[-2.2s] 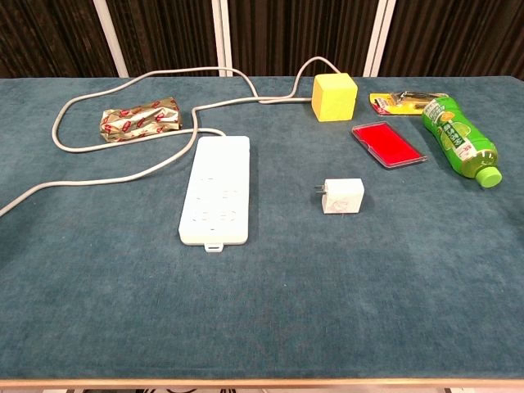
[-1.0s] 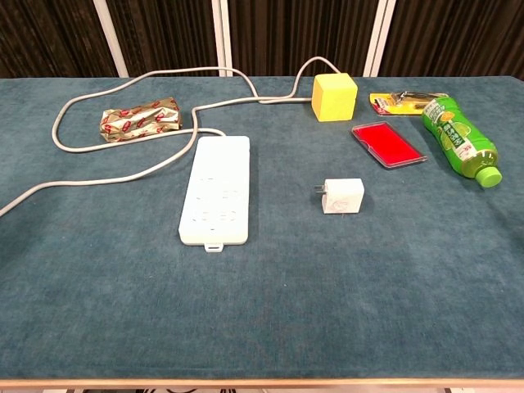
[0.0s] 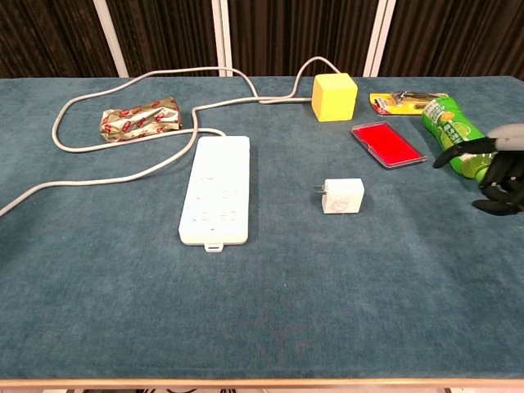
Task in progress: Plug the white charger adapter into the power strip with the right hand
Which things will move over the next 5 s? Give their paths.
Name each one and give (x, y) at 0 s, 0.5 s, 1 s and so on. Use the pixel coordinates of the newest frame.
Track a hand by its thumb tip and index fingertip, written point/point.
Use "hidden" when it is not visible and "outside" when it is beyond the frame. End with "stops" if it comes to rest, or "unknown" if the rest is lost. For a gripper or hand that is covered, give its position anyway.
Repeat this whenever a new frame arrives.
white charger adapter: (342, 196) (342, 196) (342, 196) (336, 193) (324, 192) (313, 193) stops
black five-fingered robot hand: (472, 204)/(434, 166) (418, 216)/(386, 181) (403, 221)/(373, 187) (388, 221)/(359, 186) (370, 216)/(341, 181) (360, 191)/(332, 147) (358, 171)/(334, 120) (345, 187)/(319, 149) (321, 186)/(300, 155) (318, 198)/(300, 168) (315, 204)/(301, 177)

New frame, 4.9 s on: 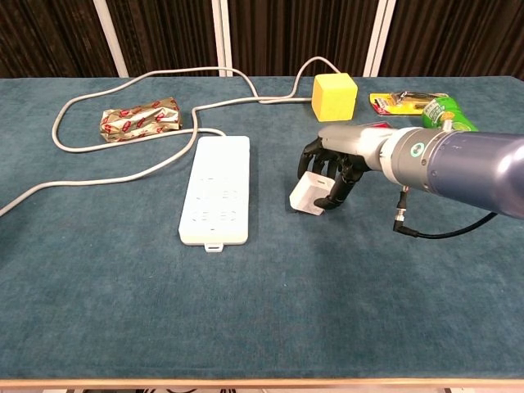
white charger adapter: (313, 193) (313, 193) (312, 194) (312, 194) (309, 192) (309, 183) (314, 163) (294, 141) (250, 131) (232, 132) (232, 136)
black five-fingered robot hand: (314, 203)/(300, 178) (318, 205)/(308, 176) (312, 207)/(303, 180) (313, 203)/(305, 177) (310, 199)/(304, 174) (310, 191)/(303, 167) (316, 170)/(304, 147) (296, 147)/(282, 124) (251, 137)/(241, 113) (233, 138)/(224, 114) (233, 142)/(225, 118)

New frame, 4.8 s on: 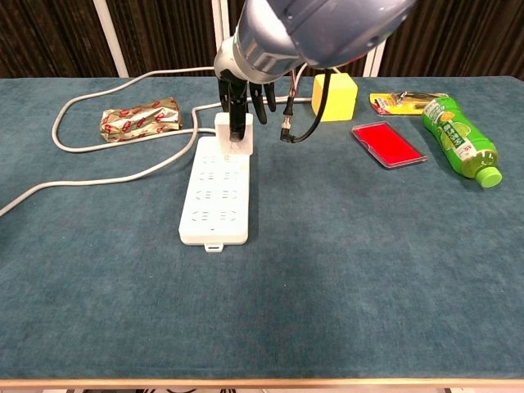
white charger adapter: (234, 134) (228, 138) (225, 145) (225, 151) (232, 153) (235, 154) (236, 155) (236, 156) (233, 160) stops
black five-fingered robot hand: (235, 140)/(227, 116) (230, 145)/(222, 121) (228, 151)/(218, 127) (228, 156)/(219, 133) (234, 160)/(225, 136) (237, 160)/(228, 137) (238, 162)/(229, 138) (237, 163)/(228, 139) (234, 166)/(224, 142) stops

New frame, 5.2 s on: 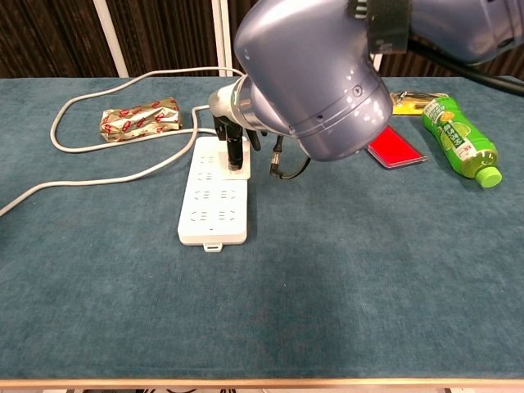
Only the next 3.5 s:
black five-fingered robot hand: (235, 170)/(224, 144) (232, 173)/(219, 145) (229, 177)/(215, 147) (228, 181)/(210, 146) (237, 184)/(206, 130) (285, 131)/(263, 72) (446, 69)/(458, 25) outside

